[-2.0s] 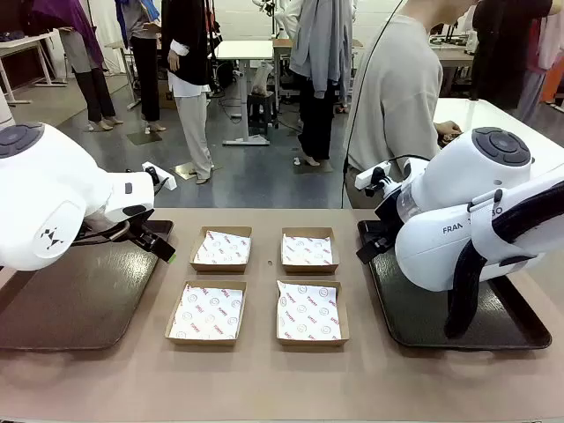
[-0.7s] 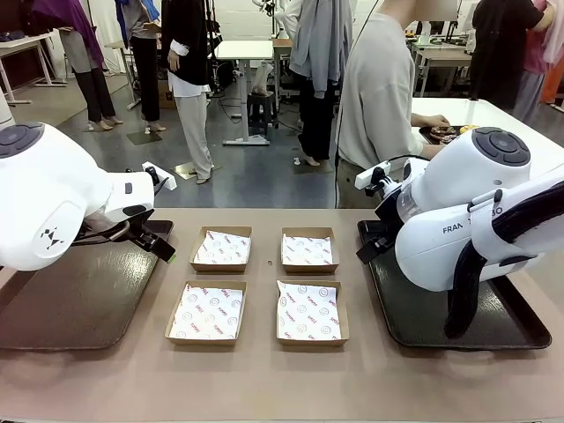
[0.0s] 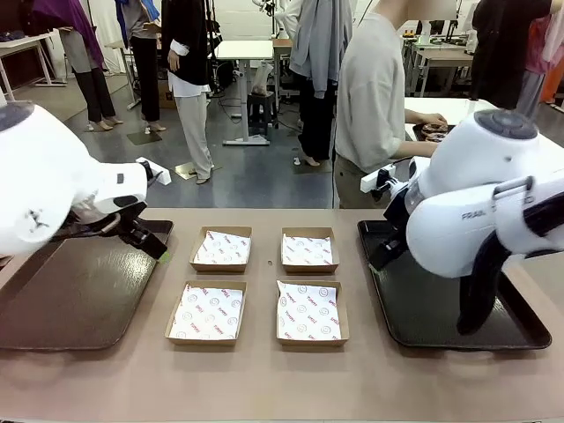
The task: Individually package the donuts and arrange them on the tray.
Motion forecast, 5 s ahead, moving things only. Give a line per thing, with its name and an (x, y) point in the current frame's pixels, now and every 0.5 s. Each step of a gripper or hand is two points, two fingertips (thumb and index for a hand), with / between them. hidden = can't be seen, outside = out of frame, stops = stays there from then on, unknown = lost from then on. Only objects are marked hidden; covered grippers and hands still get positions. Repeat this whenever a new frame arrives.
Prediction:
chocolate donut with white drizzle: (437, 137) (398, 139) (351, 137) (301, 136) (268, 138) (259, 145) (250, 150) (239, 156) (235, 160) (247, 155) (255, 153)
red glazed donut: hidden (416, 147) (366, 147) (303, 147) (263, 151) (249, 160) (244, 166) (235, 174) (233, 177) (244, 173) (253, 170)
yellow sprinkled donut: hidden (438, 140) (396, 145) (338, 149) (299, 156) (289, 166) (288, 170) (281, 177) (279, 179) (290, 174) (298, 172)
chocolate sprinkled donut: (435, 130) (416, 132) (381, 135) (336, 139) (304, 143) (298, 151) (293, 154) (283, 159) (279, 161) (290, 158) (298, 156)
small black serving tray: (448, 137) (423, 145) (374, 148) (319, 149) (281, 153) (271, 162) (265, 167) (256, 173) (255, 176) (265, 172) (274, 170)
hand on the left: (442, 147)/(445, 154) (397, 149)/(390, 159) (333, 142)/(327, 150) (272, 137)/(265, 144) (234, 140)/(227, 146) (221, 148)/(214, 153) (209, 155)/(202, 160) (196, 164)/(189, 169) (193, 168)/(185, 174) (206, 163)/(198, 169) (215, 161)/(208, 167)
hand on the right: (439, 123)/(447, 124) (438, 130)/(445, 130) (411, 140)/(419, 141) (364, 148)/(372, 152) (332, 154)/(339, 160) (328, 162)/(335, 169) (326, 165)/(335, 173) (318, 169)/(327, 176) (316, 171)/(325, 178) (327, 167)/(335, 174) (334, 165)/(342, 171)
robot's left gripper: (163, 258)/(134, 239) (104, 277)/(72, 264) (90, 282)/(57, 268) (90, 255)/(68, 265) (40, 200)/(55, 248) (19, 209)/(31, 258) (18, 226)/(21, 272) stops
robot's right gripper: (403, 246)/(373, 266) (447, 255)/(411, 274) (461, 256)/(424, 276) (466, 246)/(433, 239) (516, 247)/(504, 205) (545, 280)/(539, 239) (552, 279)/outside (552, 283)/outside stops

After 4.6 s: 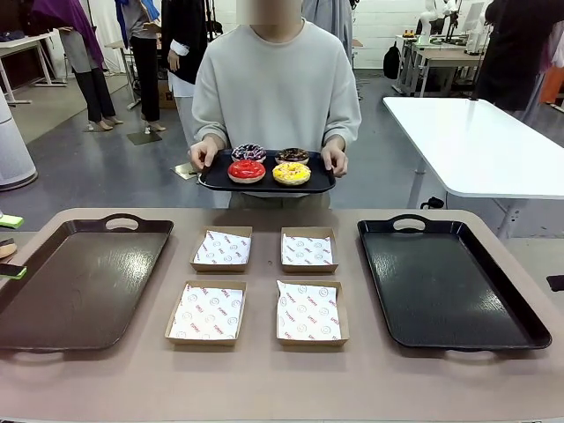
chocolate donut with white drizzle: (249, 154) (257, 153) (261, 151) stops
red glazed donut: (247, 172) (254, 170) (259, 167) (259, 165) stops
yellow sprinkled donut: (292, 174) (299, 171) (304, 169) (304, 167) stops
chocolate sprinkled donut: (293, 157) (300, 155) (304, 154) stops
small black serving tray: (267, 171) (275, 169) (280, 167) (280, 165) stops
hand on the left: (208, 162)/(201, 168) (216, 160)/(210, 166) (221, 159)/(215, 164) (222, 157)/(215, 162) stops
hand on the right: (329, 167)/(337, 174) (336, 165)/(343, 170) (340, 163)/(347, 168) (339, 162)/(346, 167) stops
robot's left gripper: (19, 228)/(22, 274) (19, 228)/(22, 274) (19, 228)/(22, 274) (42, 218)/(35, 260) (127, 178)/(96, 206) (185, 182)/(148, 192) (200, 208)/(165, 210) (213, 231)/(179, 232) (214, 239)/(179, 239) (214, 238)/(179, 238) (211, 243)/(184, 243)

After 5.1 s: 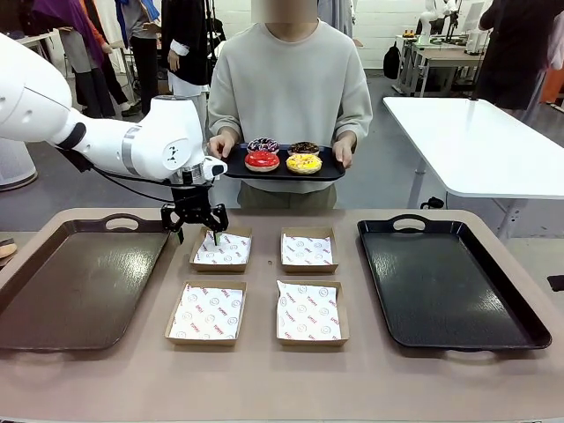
paper-lined cardboard box: (221, 249) (221, 249) (221, 249) (220, 243) (220, 213) (218, 193) (218, 195) stops
chocolate donut with white drizzle: (263, 147) (262, 146) (261, 145) (261, 144) (261, 143) (259, 141) (253, 131) (244, 147) (232, 188) (224, 200) (224, 201)
hand on the left: (225, 154)/(219, 160) (224, 153)/(218, 158) (224, 152)/(217, 156) (224, 150)/(217, 155) (232, 143)/(223, 151) (265, 124)/(248, 139) (262, 121)/(249, 131) (261, 143)/(245, 147) (257, 186)/(232, 187) (242, 179)/(220, 185) (223, 153)/(214, 162)
robot's left gripper: (207, 246)/(192, 246) (206, 243)/(201, 243) (202, 242)/(199, 242) (199, 236)/(199, 236) (195, 195)/(194, 195) (191, 180)/(190, 180) stops

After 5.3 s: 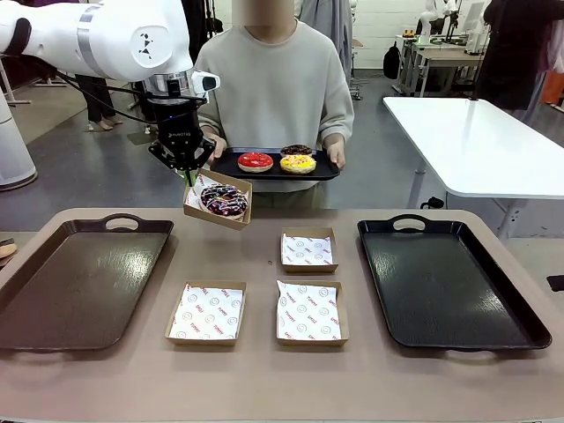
paper-lined cardboard box: (219, 199) (180, 204) (142, 208) (103, 212) (101, 215) (100, 218) (101, 223) (107, 232) (110, 234) stops
chocolate donut with white drizzle: (224, 201) (186, 206) (148, 211) (110, 217) (109, 220) (107, 222) (109, 227) (114, 235) (116, 238) stops
robot's left gripper: (191, 183)/(191, 183) (157, 162)/(157, 162) (103, 177)/(102, 177) (78, 197)/(78, 197) (74, 203)/(73, 203) (74, 202)/(73, 202) (74, 209)/(73, 209) (81, 219)/(81, 219) (89, 221)/(89, 221) stops
robot's right gripper: (552, 284)/outside (502, 215)/(497, 171) (427, 175)/(402, 141) (386, 208)/(351, 189) (383, 210)/(346, 193) (383, 211)/(346, 194) (379, 216)/(341, 204) (357, 241)/(318, 236) (352, 247)/(315, 242) stops

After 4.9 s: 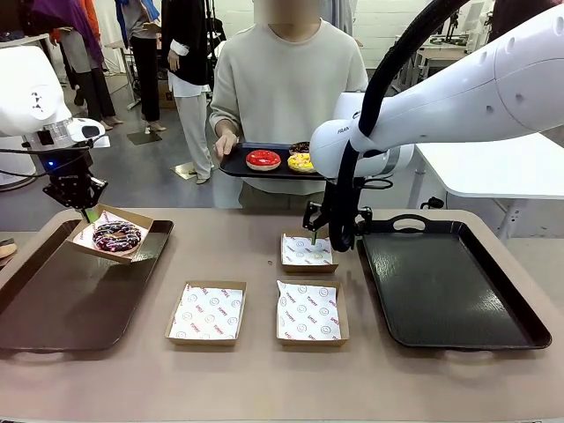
paper-lined cardboard box: (111, 234) (116, 236) (121, 239) (126, 238) (130, 237) stops
paper-lined cardboard box: (309, 250) (309, 250) (309, 250) (309, 250) (309, 250) (309, 250) (309, 250) (309, 251) (309, 251) (313, 228) (316, 207)
chocolate donut with white drizzle: (117, 238) (123, 241) (126, 242) (132, 241) stops
robot's left gripper: (90, 220)/(89, 220) (95, 224)/(95, 224) (100, 227)/(99, 227) (103, 227)/(102, 227) (110, 226)/(109, 226) (111, 226)/(110, 226) (122, 222)/(97, 224) (125, 221)/(93, 223) (126, 221)/(91, 222) (122, 204)/(90, 212) (78, 181)/(62, 207)
robot's right gripper: (351, 247)/(315, 242) (351, 248)/(315, 243) (352, 248)/(317, 244) (351, 249)/(316, 246) (350, 251)/(315, 248) (347, 253)/(316, 250) (342, 254)/(320, 252) (333, 253)/(331, 252) (331, 252)/(330, 252) (337, 231)/(336, 231) (346, 204)/(345, 204)

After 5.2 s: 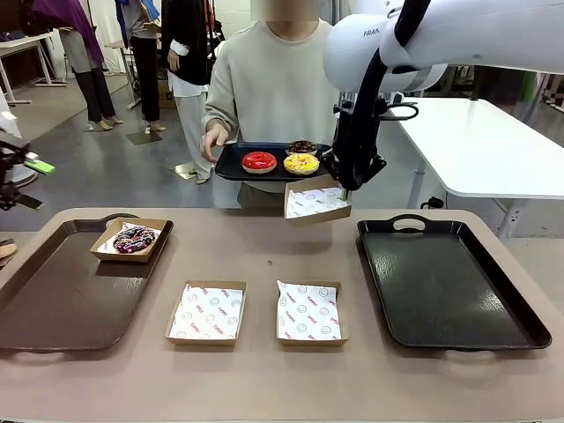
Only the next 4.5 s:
paper-lined cardboard box: (317, 200) (318, 191) (317, 190) (316, 190) (316, 191) (316, 191) (316, 192) (317, 192) (339, 190) (394, 186)
red glazed donut: (259, 162) (258, 160) (259, 164) (269, 144) (306, 173) (316, 186) (316, 188) (317, 188) (337, 187) (386, 185)
yellow sprinkled donut: (301, 164) (300, 162) (300, 165) (300, 165) (300, 166) hidden (297, 163) (289, 165) stops
chocolate sprinkled donut: (301, 149) (300, 148) (301, 151) (301, 151) (302, 151) (302, 150) (296, 151) (287, 153) stops
small black serving tray: (279, 162) (279, 161) (279, 165) (279, 164) (279, 166) (279, 164) (274, 163) (266, 165) stops
hand on the left: (220, 143)/(214, 161) (264, 133)/(241, 148) (270, 159)/(257, 168) (284, 139)/(272, 148) (323, 167)/(311, 179) (322, 171)/(310, 187) (254, 154)/(244, 163) (210, 158)/(201, 164) stops
robot's left gripper: (50, 175)/(41, 207) outside outside outside outside outside outside outside outside (31, 171)/(8, 209)
robot's right gripper: (346, 198)/(346, 198) (347, 189)/(347, 189) (346, 188)/(346, 188) (346, 188)/(345, 188) (346, 188)/(345, 188) (346, 188)/(345, 188) (346, 188)/(345, 188) (346, 188)/(345, 188) (356, 180)/(356, 180) (425, 177)/(424, 177)

